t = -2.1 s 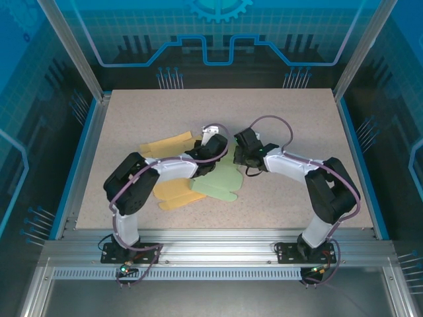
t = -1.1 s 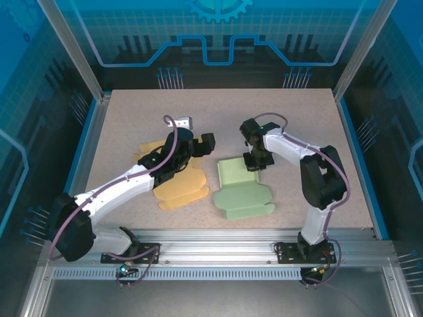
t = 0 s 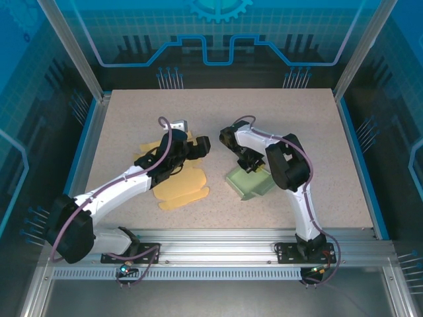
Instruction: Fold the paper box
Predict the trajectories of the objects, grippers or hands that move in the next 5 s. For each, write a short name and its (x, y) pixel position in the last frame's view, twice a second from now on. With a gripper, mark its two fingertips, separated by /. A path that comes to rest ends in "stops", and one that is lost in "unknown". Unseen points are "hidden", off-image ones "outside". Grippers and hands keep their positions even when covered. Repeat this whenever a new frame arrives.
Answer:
light green paper box: (252, 180) (243, 171) (242, 169) (243, 169) (243, 169) (243, 169) (252, 165) (259, 160) (260, 159) (259, 159) (255, 159)
robot's left gripper: (183, 144)/(205, 140) (182, 143)/(204, 140) (181, 143)/(203, 140) (179, 143)/(201, 141) (195, 163)/(202, 164) (203, 172)/(208, 174) (220, 181)/(225, 183) (237, 183)/(246, 189) (221, 138)/(231, 139) (227, 150)/(233, 150) (230, 163)/(235, 164)
robot's right gripper: (260, 169)/(261, 168) (247, 159)/(250, 155) (237, 157)/(246, 144) (236, 136)/(255, 123) (279, 160)/(306, 162) (273, 171)/(296, 179) (267, 152)/(288, 158) (288, 139)/(308, 148) (299, 170)/(319, 184) (276, 185)/(293, 199) (260, 178)/(277, 191)

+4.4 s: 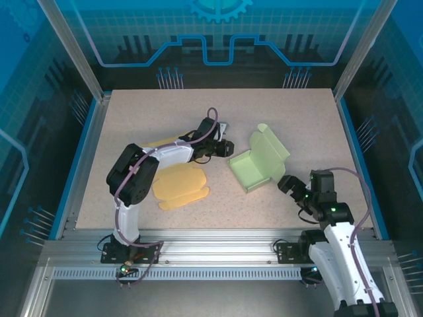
light green paper box: (260, 159) (255, 159) (251, 159) (249, 159) (249, 159) (249, 159) (249, 158) (248, 156) (245, 150) (242, 143) (239, 139)
robot's left gripper: (226, 148)/(232, 149) (230, 161)/(235, 161) (231, 174)/(236, 174) (224, 168)/(233, 169) (211, 145)/(221, 148) (213, 146)/(223, 150) (217, 147)/(225, 151) (222, 147)/(225, 149) (225, 143)/(225, 143) (225, 134)/(225, 134) (224, 132)/(224, 132)
robot's right gripper: (282, 183)/(299, 197) (263, 179)/(280, 192) (252, 163)/(270, 173) (258, 161)/(278, 169) (267, 155)/(289, 157) (264, 150)/(282, 148) (265, 146)/(279, 146) (264, 145)/(270, 145) (265, 144)/(265, 144) (263, 131)/(263, 131) (257, 127)/(257, 127)

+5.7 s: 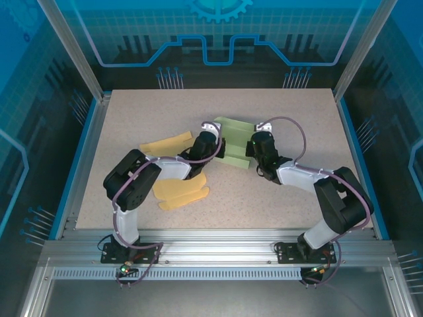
light green paper box: (235, 142) (238, 143) (239, 145) (239, 151) (239, 157) stops
robot's left gripper: (222, 139)/(222, 139) (224, 142)/(225, 142) (225, 144)/(225, 144) (223, 147)/(223, 147) (224, 152)/(224, 152) (222, 157)/(233, 159) (210, 150)/(226, 155) (203, 131)/(215, 139) (213, 142)/(220, 148) (217, 143)/(223, 147) (222, 144)/(226, 147)
robot's right gripper: (255, 139)/(255, 139) (256, 133)/(256, 133) (257, 141)/(257, 141) (254, 151)/(254, 151) (254, 155)/(255, 155) (260, 150)/(261, 151) (259, 149)/(266, 149) (260, 144)/(276, 144) (259, 161)/(276, 161) (255, 157)/(267, 157) (256, 155)/(265, 155)

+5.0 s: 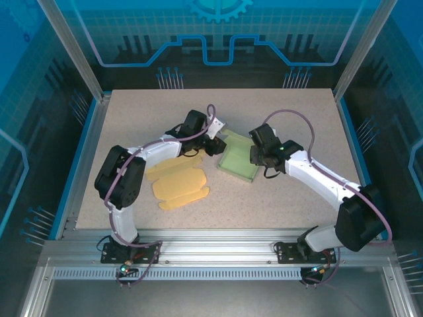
light green paper box: (241, 156) (244, 156) (244, 153) (242, 150) (240, 149) (239, 153) (236, 157) (234, 159) (233, 162) (233, 167) (233, 170)
robot's left gripper: (222, 144)/(226, 147) (226, 144)/(226, 145) (229, 140)/(229, 141) (228, 139)/(229, 139) (225, 144)/(225, 144) (222, 148)/(223, 148) (212, 155)/(223, 159) (203, 137)/(217, 141) (225, 112)/(233, 113) (230, 139)/(235, 139) (227, 156)/(232, 156)
robot's right gripper: (256, 155)/(265, 155) (260, 156)/(266, 157) (262, 156)/(264, 156) (261, 149)/(262, 149) (258, 150)/(259, 150) (257, 154)/(257, 154) (255, 156)/(256, 156) (254, 158)/(255, 158) (253, 159)/(254, 159) (253, 161)/(254, 161) (251, 168)/(258, 167)

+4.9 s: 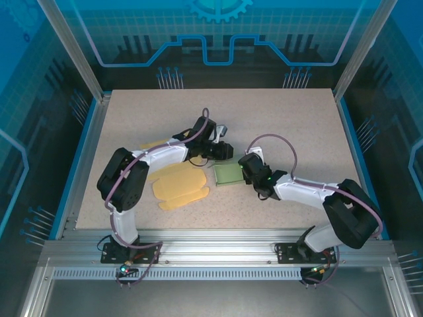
robot's left gripper: (227, 155)/(232, 155) (227, 156)/(233, 155) (226, 153)/(231, 153) (219, 150)/(225, 151) (212, 158)/(219, 159) (208, 165)/(215, 165) (210, 166)/(214, 166) (208, 166)/(209, 166) (205, 165)/(209, 164) (207, 164)/(213, 163) (210, 165)/(216, 164)
robot's right gripper: (251, 168)/(257, 167) (247, 172)/(264, 169) (250, 161)/(276, 157) (246, 144)/(270, 143) (248, 161)/(267, 161) (248, 170)/(265, 171) (246, 169)/(262, 170) (245, 167)/(261, 171) (243, 168)/(258, 174) stops

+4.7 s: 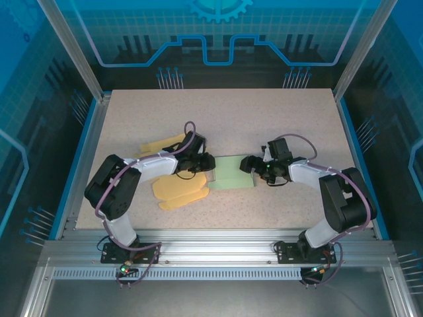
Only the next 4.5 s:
light green paper box: (233, 172) (233, 172) (233, 171) (231, 168) (232, 166) (234, 164) (241, 160) (245, 157) stops
robot's left gripper: (208, 166)/(213, 165) (211, 165)/(218, 164) (211, 165)/(213, 164) (212, 162)/(213, 162) (209, 162)/(212, 161) (202, 147)/(211, 146) (222, 165)/(231, 185) (229, 153)/(238, 175) (232, 149)/(238, 163) (232, 154)/(235, 163)
robot's right gripper: (242, 168)/(258, 175) (242, 167)/(258, 175) (242, 166)/(257, 175) (239, 162)/(251, 172) (228, 161)/(235, 167) (239, 154)/(244, 159) (251, 151)/(255, 156) stops

